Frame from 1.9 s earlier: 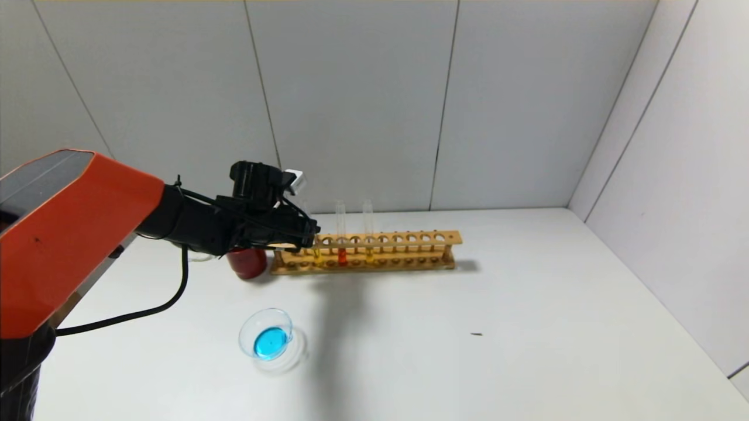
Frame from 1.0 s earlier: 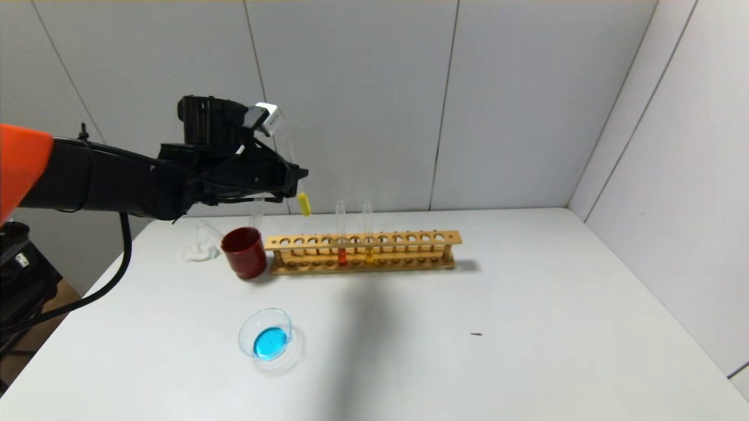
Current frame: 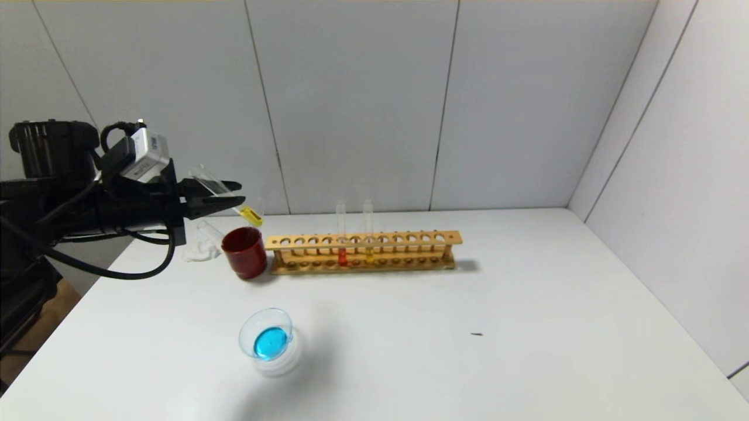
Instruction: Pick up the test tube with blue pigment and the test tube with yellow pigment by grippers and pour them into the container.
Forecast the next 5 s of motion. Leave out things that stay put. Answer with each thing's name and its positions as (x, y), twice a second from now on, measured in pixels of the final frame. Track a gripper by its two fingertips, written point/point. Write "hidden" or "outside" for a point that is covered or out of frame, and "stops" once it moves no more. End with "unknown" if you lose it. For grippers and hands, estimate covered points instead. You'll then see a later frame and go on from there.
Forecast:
test tube with yellow pigment: (227, 195) (215, 201) (203, 220) (197, 242) (201, 255) (220, 257) (233, 260) (237, 261) (243, 261) (250, 261) (255, 259)
robot's left gripper: (237, 191)/(239, 199) (228, 190)/(231, 200) (209, 216)/(211, 225) (209, 235)/(210, 245) (214, 251)/(214, 261) (233, 252)/(232, 260) (247, 260)/(245, 268) (248, 260)/(246, 268) (254, 259)/(252, 266) (261, 263)/(259, 270) (266, 254)/(264, 260)

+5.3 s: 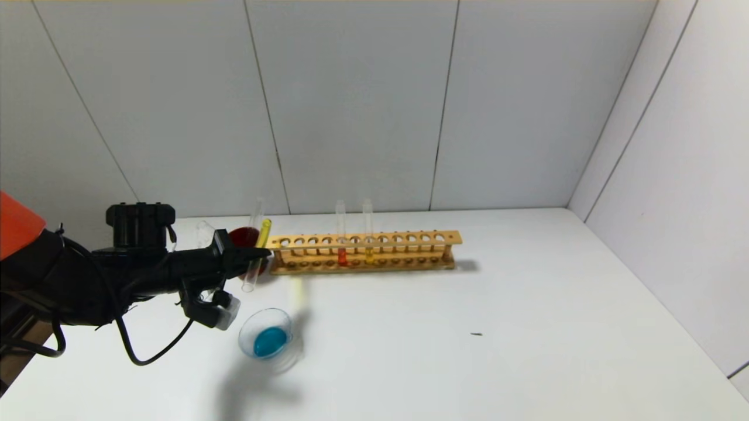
test tube with yellow pigment: (258, 256) (259, 255) (261, 255) (263, 254) (264, 254) (266, 253) (266, 253) (266, 243) (266, 234) (265, 226) (264, 219)
robot's left gripper: (268, 257)/(266, 263) (269, 258)/(267, 264) (271, 255)/(269, 261) (273, 255)/(271, 260) (275, 255)/(273, 260) (275, 253)/(273, 258) (275, 253)/(273, 258) (275, 248)/(272, 252) (273, 236)/(271, 240) (276, 230)/(274, 234) (273, 221)/(271, 225)

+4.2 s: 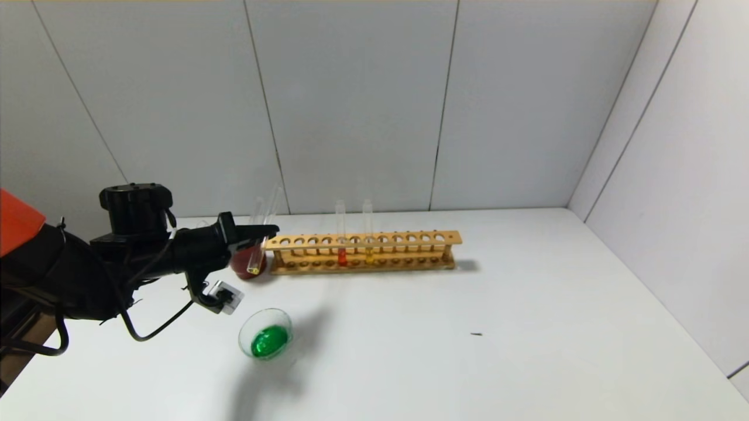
test tube with yellow pigment: (266, 230) (265, 224) (264, 217) (261, 217) (245, 221) (225, 206) (225, 186) (215, 189) (218, 191) (223, 198) (228, 201)
robot's left gripper: (275, 232)/(273, 236) (275, 227)/(273, 231) (273, 218)/(270, 222) (273, 222)/(271, 226) (250, 213)/(251, 220) (236, 205)/(241, 212) (229, 183)/(236, 187) (220, 186)/(227, 188) (218, 185)/(225, 187) (227, 193)/(233, 194) (230, 201)/(236, 202)

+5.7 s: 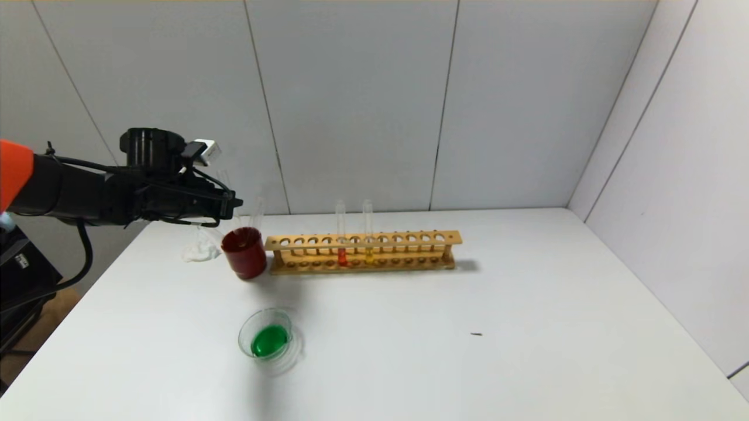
test tube with yellow pigment: (232, 200) (233, 202) (235, 208) (235, 227) (234, 234) stops
robot's left gripper: (234, 202)/(240, 203) (235, 202)/(241, 203) (236, 206)/(242, 207) (233, 205)/(246, 207) (218, 190)/(254, 194) (204, 169)/(246, 174) (195, 197)/(240, 202) (134, 191)/(192, 198) outside/(44, 215) outside outside

